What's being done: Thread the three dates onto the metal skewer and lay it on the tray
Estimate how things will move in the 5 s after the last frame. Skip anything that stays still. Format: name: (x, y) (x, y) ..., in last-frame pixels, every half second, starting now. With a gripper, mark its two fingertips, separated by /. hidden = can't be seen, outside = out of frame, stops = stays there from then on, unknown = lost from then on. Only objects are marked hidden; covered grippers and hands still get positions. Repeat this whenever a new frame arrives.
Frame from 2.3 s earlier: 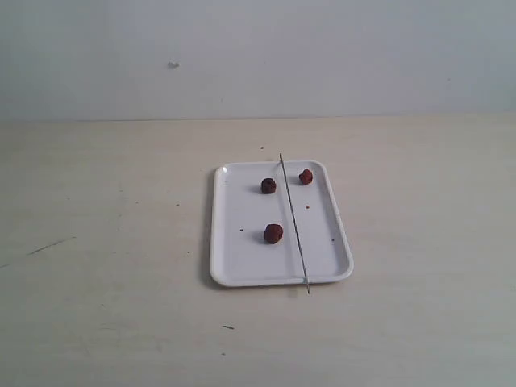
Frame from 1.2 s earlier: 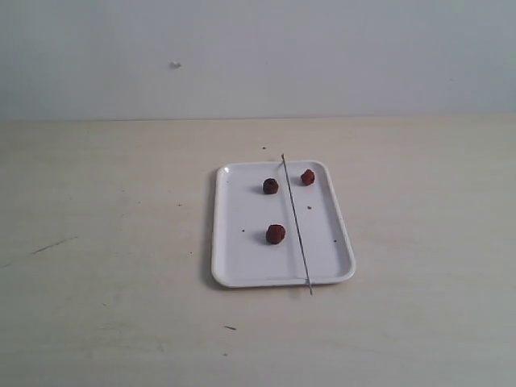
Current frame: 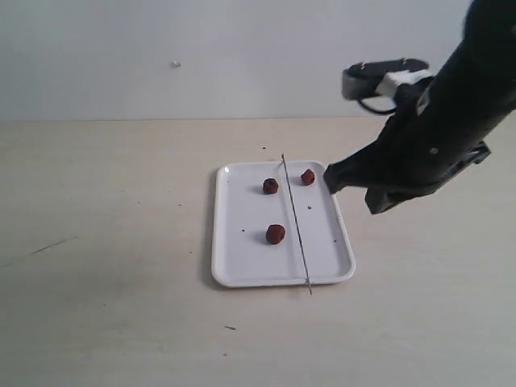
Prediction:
thin metal skewer: (297, 224) (297, 224) (297, 224) (297, 224) (298, 224) (303, 212) (340, 129) (343, 82) (353, 77) (394, 77) (407, 106)
robot's left gripper: outside outside outside outside outside outside outside outside outside outside (136, 85)/(136, 85)
robot's right gripper: (372, 206)/(372, 206) (330, 244)/(330, 244) (293, 241)/(315, 239) (286, 253)/(310, 251) (289, 252)/(312, 251) (298, 245)/(300, 245) (341, 159)/(343, 158) (357, 100)/(359, 99) (369, 111)/(370, 110) (376, 113)/(378, 112) (421, 148)/(423, 148)

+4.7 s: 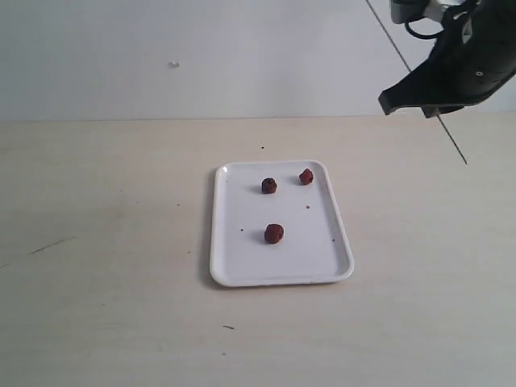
thin metal skewer: (413, 77) (404, 125) (397, 125) (395, 127) (392, 127) (389, 127) (388, 126) stops
robot's left gripper: outside (187, 100)/(193, 102) (250, 148)/(273, 149) (265, 151)/(288, 151) (259, 165)/(294, 165) (255, 178)/(289, 178) (253, 187)/(287, 188) (253, 189)/(281, 190) (255, 191)/(276, 192) (259, 191)/(272, 192) (263, 195)/(277, 197)
robot's right gripper: (426, 114)/(428, 113) (418, 158)/(419, 157) (409, 159)/(411, 159) (407, 160)/(408, 160) (400, 162)/(401, 162) (400, 162)/(401, 161) (400, 161)/(401, 160) (399, 160)/(400, 160) (396, 161)/(397, 160) stops

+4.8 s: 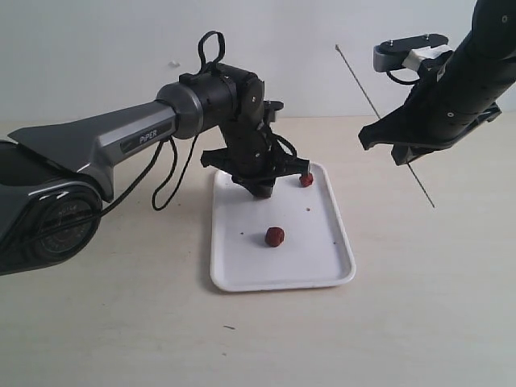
thin metal skewer: (385, 126) (383, 123) (380, 125) (332, 157) (277, 199) (263, 200) (259, 189) (256, 179) (254, 175) (252, 172) (250, 167)
dark red date: (264, 191) hidden hidden hidden (138, 123) (141, 122) (146, 120) (150, 118) (151, 116) (152, 114) (164, 114)
robot's left gripper: (259, 192)/(272, 194) (275, 167)/(289, 169) (253, 113)/(266, 112) (207, 119)/(216, 113) (136, 133)/(143, 124) (141, 125)/(147, 116) (152, 105)/(159, 96) (152, 122)/(159, 113) (154, 119)/(160, 109) (154, 119)/(160, 109) (162, 122)/(168, 113)
robot's right gripper: (396, 160)/(397, 160) (394, 156)/(396, 156) (395, 158)/(396, 157) (354, 193)/(355, 192) (322, 224)/(323, 223) (301, 212)/(302, 211) (300, 213)/(300, 212) (293, 209)/(294, 208) (293, 210)/(293, 209) (291, 203)/(291, 202) (283, 200)/(283, 199)

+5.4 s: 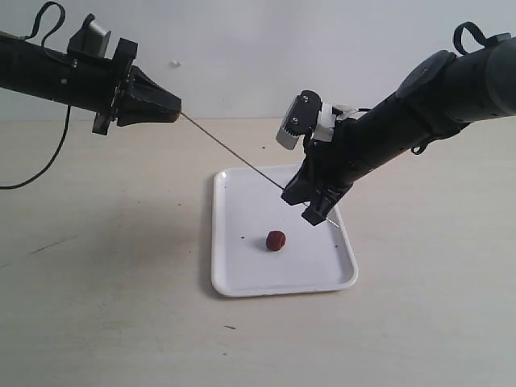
thin metal skewer: (249, 163) (235, 149) (226, 137) (220, 125) (239, 112) (298, 110) (339, 118) (339, 123) stops
dark red date: (173, 113) (191, 114) (198, 109) (200, 106) hidden (283, 81) (322, 89) (320, 95) stops
robot's left gripper: (180, 119)/(185, 109) (197, 120)/(203, 111) (199, 124)/(211, 105) (205, 126)/(220, 101) (210, 126)/(225, 104) (206, 149)/(221, 143) (254, 199)/(254, 235) (279, 210)/(268, 247) (280, 218)/(266, 255) (283, 220)/(269, 257) (283, 226)/(269, 262)
robot's right gripper: (281, 198)/(281, 197) (267, 187)/(268, 186) (250, 175)/(251, 175) (243, 171)/(244, 170) (260, 156)/(261, 155) (317, 144)/(318, 144) (349, 154)/(351, 154) (351, 158)/(352, 158) stops

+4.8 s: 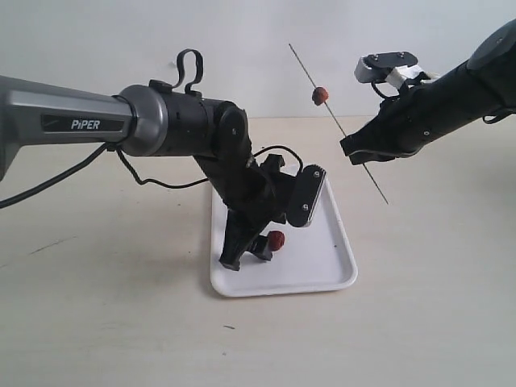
thin metal skewer: (339, 123) (339, 123) (338, 123) (338, 123) (333, 124) (310, 131) (287, 138) (272, 142) (265, 131) (267, 136) (263, 134)
dark red date: (320, 95) (320, 95) (320, 95) (319, 94) (314, 96) (289, 102) (264, 108) (249, 112) (245, 100) (248, 105) (244, 104)
dark red date: (275, 240) (276, 240) (276, 240) (276, 240) (271, 223) (240, 139) (210, 55) (194, 23) (192, 32) (198, 32) (203, 35)
robot's left gripper: (283, 223)/(268, 259) (281, 233)/(272, 257) (281, 233)/(272, 257) (281, 234)/(272, 256) (280, 234)/(273, 255) (277, 166)/(280, 183) (208, 35)/(215, 20) (196, 33)/(201, 14) (196, 40)/(201, 22) (202, 40)/(207, 22) (201, 42)/(207, 25)
robot's right gripper: (351, 159)/(352, 158) (351, 159)/(352, 159) (350, 158)/(351, 158) (349, 158)/(350, 158) (349, 158)/(350, 158) (348, 160)/(349, 160) (318, 181)/(319, 181) (285, 182)/(286, 182) (283, 177)/(284, 177) (281, 179)/(282, 179) (278, 179)/(279, 179)

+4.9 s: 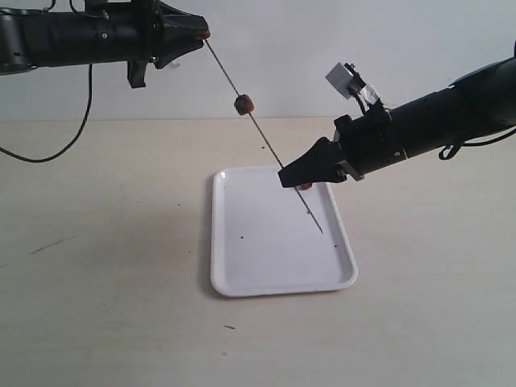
thin metal skewer: (263, 135) (263, 131) (262, 127) (260, 119) (262, 104) (263, 97) (282, 109) (313, 118) (346, 125) (370, 128) (378, 129)
dark red date: (244, 105) (244, 101) (245, 97) (244, 89) (250, 75) (257, 80) (275, 93) (304, 100) (335, 105) (360, 109) (368, 110)
dark red date: (202, 34) (207, 38) (213, 42) (218, 46) (241, 59) (253, 69) (269, 80) (298, 87) (329, 94) (354, 97) (363, 98)
robot's left gripper: (204, 41)/(209, 23) (199, 42)/(205, 25) (214, 44)/(220, 27) (219, 53)/(226, 37) (247, 63)/(256, 49) (254, 75)/(266, 60) (255, 80)/(275, 62) (254, 147)/(275, 169) (301, 144)/(303, 182) (309, 154)/(301, 189) (314, 158)/(301, 191)
robot's right gripper: (278, 179)/(279, 179) (279, 179)/(280, 179) (280, 178)/(281, 178) (276, 164)/(276, 164) (272, 150)/(273, 150) (271, 144)/(272, 144) (281, 149)/(282, 149) (353, 145)/(354, 145) (360, 162)/(361, 162) (384, 164)/(384, 164) (384, 164)/(384, 164)

